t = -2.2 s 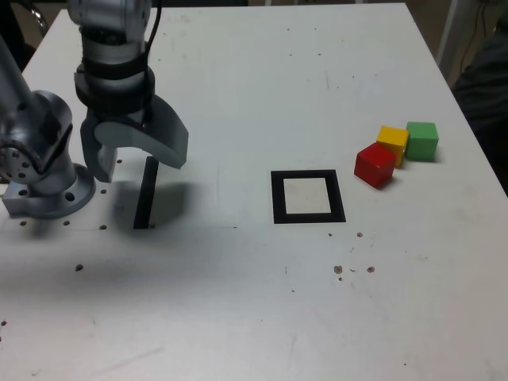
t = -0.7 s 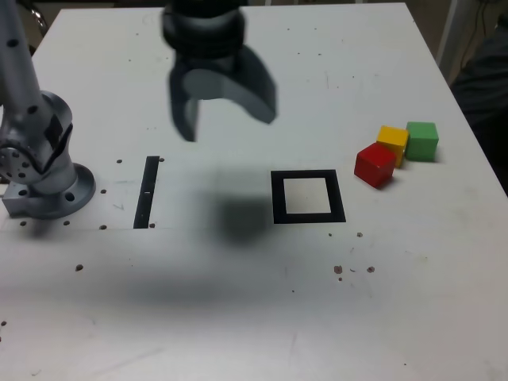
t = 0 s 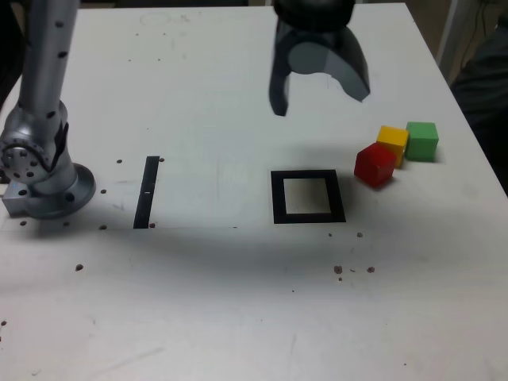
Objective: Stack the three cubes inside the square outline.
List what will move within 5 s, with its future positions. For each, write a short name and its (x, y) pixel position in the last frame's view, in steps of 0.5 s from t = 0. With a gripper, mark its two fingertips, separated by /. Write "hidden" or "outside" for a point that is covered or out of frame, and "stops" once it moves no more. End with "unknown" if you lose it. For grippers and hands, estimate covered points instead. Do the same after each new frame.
red cube: (375, 165) (375, 165) (375, 165) (375, 165) (375, 165) (375, 165) (371, 165) (364, 163) (344, 159) (322, 155) (305, 155)
gripper: (355, 117)/(284, 105) (388, 141)/(321, 125) (395, 157)/(330, 136) (391, 169)/(336, 131) (390, 185)/(339, 143) (391, 201)/(344, 160) (364, 184)/(343, 166) (358, 180)/(345, 169) (353, 177)/(340, 167) (327, 158)/(311, 151) (305, 174)/(286, 169)

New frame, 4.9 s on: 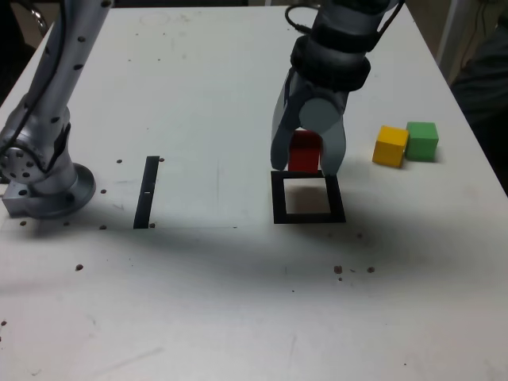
red cube: (304, 152) (308, 171) (308, 190) stops
gripper: (305, 171)/(286, 166) (308, 192)/(289, 186) (350, 217)/(283, 196) (339, 222)/(273, 201) (355, 172)/(285, 155) (375, 159)/(309, 132) (397, 168)/(346, 125) (394, 174)/(354, 127) (394, 179)/(360, 131) (400, 183)/(371, 140) (382, 165)/(371, 149)

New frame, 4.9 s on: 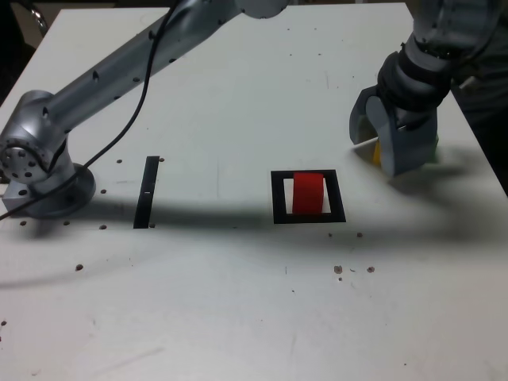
yellow cube: (391, 146) (389, 145) (379, 134) (355, 113) (307, 120) (302, 141) (306, 162) (308, 170) (308, 173) (308, 175) (307, 177)
gripper: (382, 166)/(371, 149) (382, 165)/(371, 149) (372, 156)/(361, 140) (349, 132)/(337, 117) (302, 138)/(285, 124) (295, 159)/(277, 145) (299, 181)/(281, 167) (301, 189)/(284, 175) (335, 217)/(279, 169) (332, 211)/(276, 163) (358, 167)/(296, 123)

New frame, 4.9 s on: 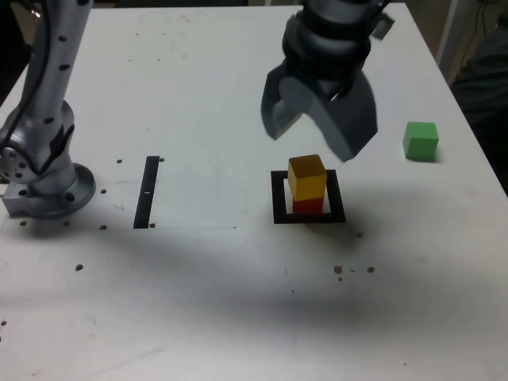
green cube: (421, 141) (421, 141) (421, 141) (421, 141) (421, 141) (421, 141) (421, 141) (422, 142) (420, 135) (395, 124) (340, 111)
gripper: (346, 176)/(286, 131) (411, 157)/(346, 120) (443, 152)/(377, 125) (459, 133)/(390, 123) (471, 137)/(403, 136) (451, 159)/(397, 157) (427, 155)/(409, 155) (426, 156)/(409, 155) (427, 156)/(409, 155) (400, 143)/(380, 140) (338, 125)/(316, 122)

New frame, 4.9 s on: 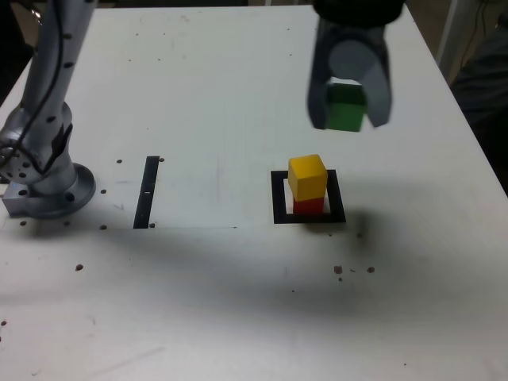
yellow cube: (307, 177) (307, 177) (307, 177) (307, 178) (309, 193) (321, 241) stops
green cube: (345, 107) (321, 124) (302, 141) (310, 156) (315, 204) (340, 370) stops
gripper: (352, 126)/(330, 123) (316, 134)/(294, 130) (314, 160)/(292, 156) (329, 174)/(300, 167) (365, 182)/(290, 163) (363, 181)/(288, 162) (365, 183)/(288, 163) (365, 224)/(289, 190) (358, 246)/(289, 205) (351, 271)/(285, 230) (348, 287)/(292, 251)

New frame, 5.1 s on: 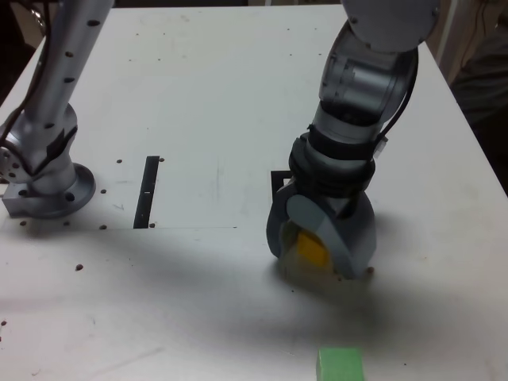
yellow cube: (321, 241) (317, 242) (312, 230) (308, 203) (304, 153) (308, 152) (310, 161) (311, 167) stops
gripper: (340, 285)/(292, 254) (308, 264)/(293, 254) (311, 264)/(296, 255) (303, 224)/(285, 216) (306, 174)/(287, 169) (314, 177)/(296, 173) (312, 185)/(294, 180) (310, 195)/(292, 190) (361, 202)/(289, 183) (357, 186)/(284, 168) (361, 175)/(283, 155)

